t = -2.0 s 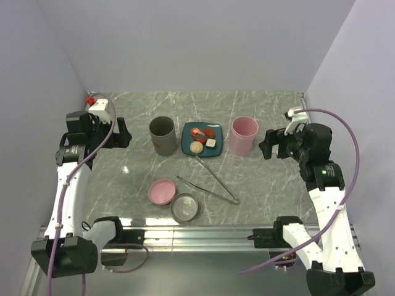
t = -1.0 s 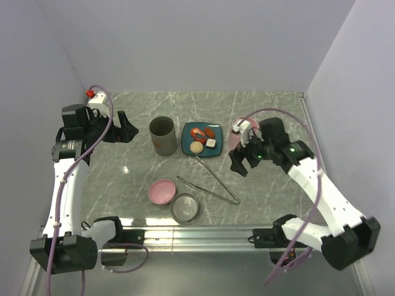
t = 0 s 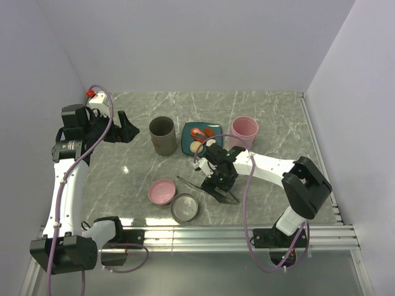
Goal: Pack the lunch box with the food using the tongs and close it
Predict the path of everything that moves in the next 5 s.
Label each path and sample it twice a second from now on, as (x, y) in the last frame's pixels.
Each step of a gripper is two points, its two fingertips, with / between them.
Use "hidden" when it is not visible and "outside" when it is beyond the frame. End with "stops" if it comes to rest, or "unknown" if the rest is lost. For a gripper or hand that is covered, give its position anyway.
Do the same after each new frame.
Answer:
metal tongs: (210, 182) (210, 182) (209, 181) (208, 181) (207, 180) (209, 178) (211, 177) (210, 179) (209, 179) (209, 179) (214, 172)
robot's right gripper: (220, 201)/(228, 185) (210, 194)/(220, 179) (208, 194)/(217, 179) (205, 192)/(215, 178) (203, 192)/(214, 178) (203, 192)/(214, 178) (209, 184)/(219, 171) (208, 190)/(216, 178) (206, 190)/(216, 176) (208, 191)/(217, 178) (208, 185)/(217, 172)

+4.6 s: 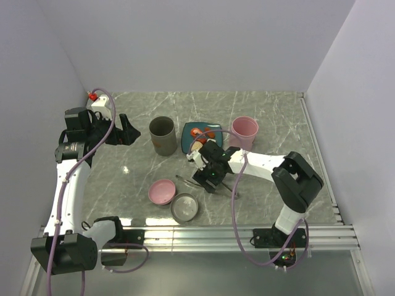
metal tongs: (209, 179) (216, 171) (221, 163) (220, 156) (218, 149) (217, 146) stops
robot's right gripper: (208, 191)/(216, 178) (210, 184)/(218, 171) (222, 167)/(232, 154) (219, 153)/(229, 144) (217, 153)/(226, 146) (215, 155)/(224, 149) (214, 153)/(223, 147) (214, 153)/(222, 147) (213, 153)/(221, 147) (212, 154)/(220, 148) (214, 154)/(219, 151)

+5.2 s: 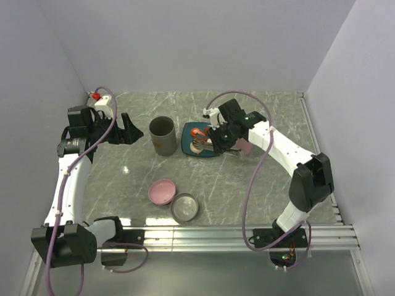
metal tongs: (215, 147) (237, 135) (260, 123) (264, 126) (265, 129) (266, 131) (257, 127) (241, 125) (232, 129) (227, 132) (225, 133)
round beige bun: (196, 147) (216, 126) (236, 107) (241, 112) (242, 119) (244, 123) hidden hidden hidden hidden hidden
robot's right gripper: (215, 152)/(219, 149) (225, 135)/(228, 132) (257, 126)/(261, 125) (263, 135)/(268, 134) (263, 138)/(270, 136) (263, 135)/(272, 133) (258, 132)/(268, 128) (236, 133)/(243, 126) (233, 137)/(238, 129) (229, 141)/(233, 133) (230, 139)/(234, 130)

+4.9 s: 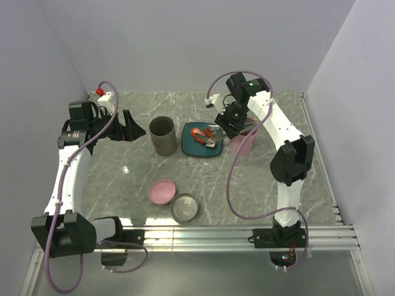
metal tongs: (225, 131) (227, 137) (230, 142) (231, 151) (228, 151) (226, 152) (225, 152) (224, 153) (224, 152) (225, 145) (251, 129)
black and white sushi piece: (210, 144) (210, 144) (210, 144) (210, 144) (210, 144) (210, 144) (210, 144) (210, 144) (209, 143) (205, 134) (231, 111)
robot's right gripper: (230, 138)/(234, 129) (229, 140)/(234, 131) (228, 137)/(235, 130) (228, 161)/(237, 155) (224, 156)/(234, 152) (222, 156)/(233, 153) (222, 158)/(233, 155) (222, 158)/(231, 155) (223, 158)/(231, 156) (223, 152)/(231, 148) (253, 132)/(261, 130)

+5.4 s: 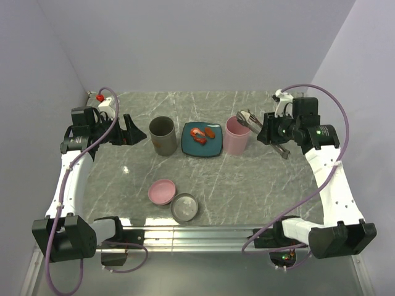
metal tongs: (261, 133) (260, 134) (259, 132) (234, 128) (218, 129) (216, 135) (216, 138) (217, 141) (217, 142) (217, 142) (219, 129)
red sausage: (200, 140) (200, 140) (200, 140) (200, 140) (200, 140) (200, 140) (200, 140) (200, 140) (200, 139) (198, 140) (194, 122)
robot's right gripper: (258, 137)/(267, 136) (256, 140)/(265, 138) (256, 138)/(267, 136) (231, 134)/(240, 129) (216, 136)/(223, 132) (215, 142)/(222, 139) (215, 147)/(222, 144) (217, 148)/(224, 144) (216, 148)/(222, 145) (216, 149)/(221, 147) (220, 138)/(225, 136)

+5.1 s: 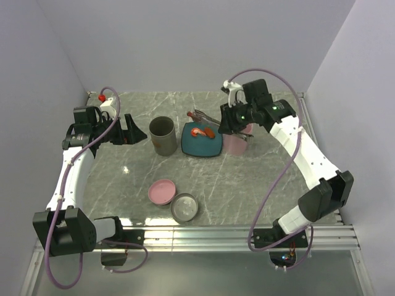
metal tongs: (220, 125) (197, 123) (189, 128) (193, 125) (214, 128) (225, 141) (225, 138) stops
tall pink container: (238, 135) (238, 135) (238, 135) (238, 135) (238, 135) (238, 135) (239, 133) (240, 131) (240, 130) (242, 129) (244, 130)
red sausage: (193, 116) (166, 117) hidden hidden hidden hidden hidden hidden hidden hidden hidden
robot's left gripper: (131, 135)/(146, 136) (128, 132)/(144, 132) (123, 133)/(140, 132) (122, 131)/(139, 129) (120, 126)/(138, 125) stops
robot's right gripper: (219, 131)/(223, 129) (196, 129)/(199, 126) (188, 134)/(192, 131) (186, 132)/(193, 126) (217, 139)/(224, 135) (223, 145)/(230, 143) (225, 142)/(233, 140) (222, 141)/(230, 139) (220, 141)/(229, 138) (222, 142)/(228, 141) (222, 138)/(228, 137)

